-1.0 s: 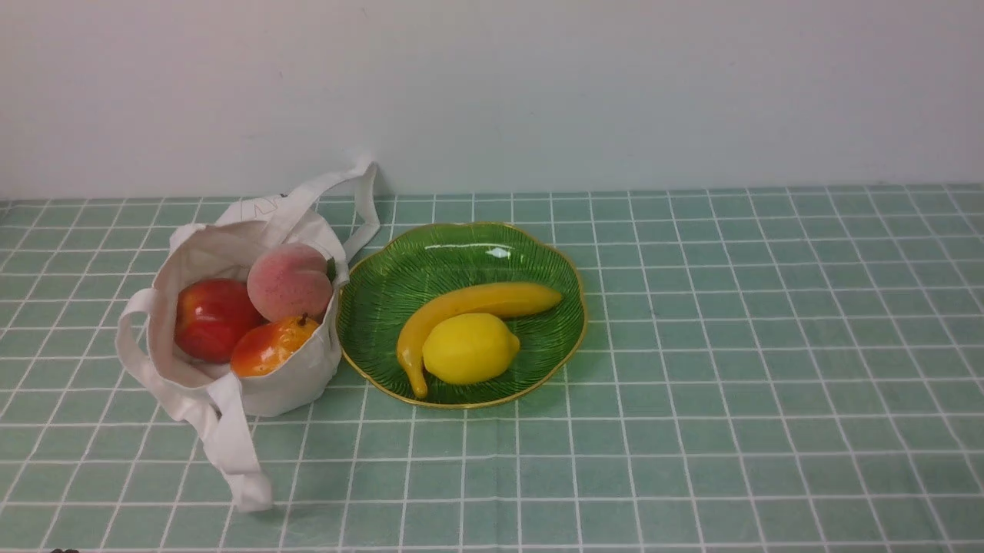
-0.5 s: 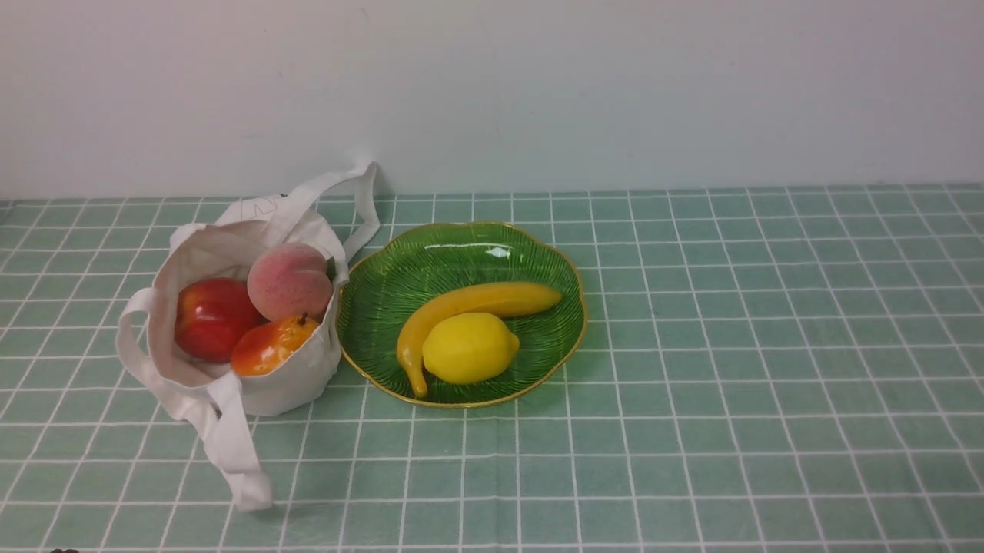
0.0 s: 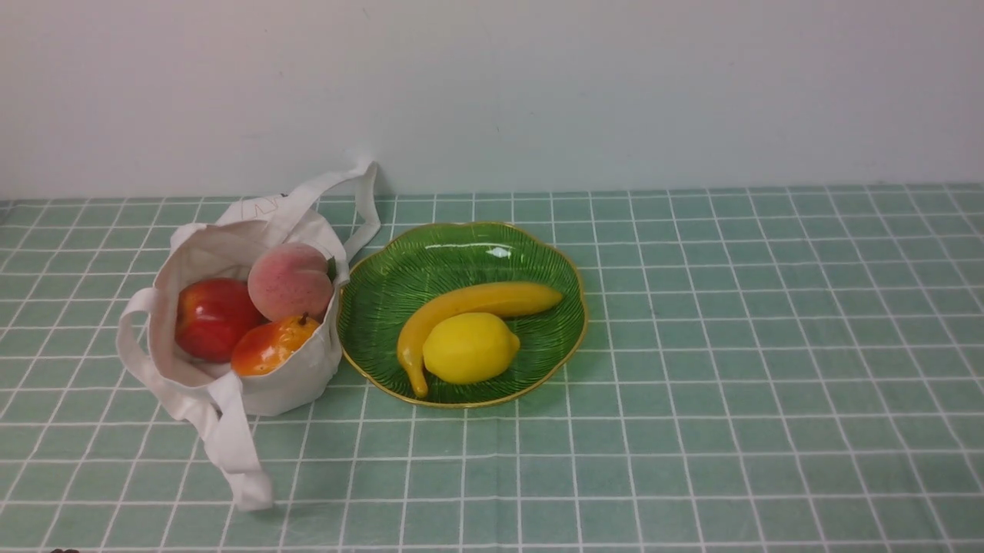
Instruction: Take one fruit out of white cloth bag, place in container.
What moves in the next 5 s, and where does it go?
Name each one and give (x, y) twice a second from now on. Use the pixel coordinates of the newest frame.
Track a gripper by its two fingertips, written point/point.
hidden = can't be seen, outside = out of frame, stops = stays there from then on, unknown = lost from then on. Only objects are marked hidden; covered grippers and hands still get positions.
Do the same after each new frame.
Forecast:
pink peach: (291, 284) (291, 284) (291, 284) (291, 284) (291, 284) (291, 284) (286, 289) (313, 282) (388, 258) (444, 257) (435, 261)
robot's left gripper: outside outside outside (156, 312)/(156, 312) (268, 249)/(268, 249) (236, 266)/(268, 271) (250, 276)/(319, 284) (250, 239)/(315, 248) (414, 197)/(472, 212) (417, 219)/(480, 235) (338, 38)/(340, 39)

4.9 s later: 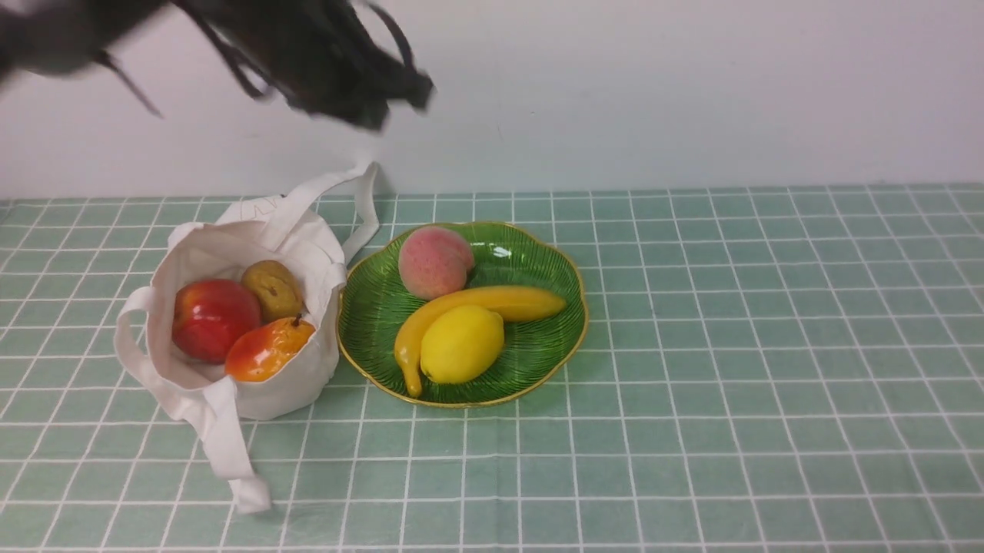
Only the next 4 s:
robot's left gripper: (371, 117)/(381, 120) outside outside outside outside stops

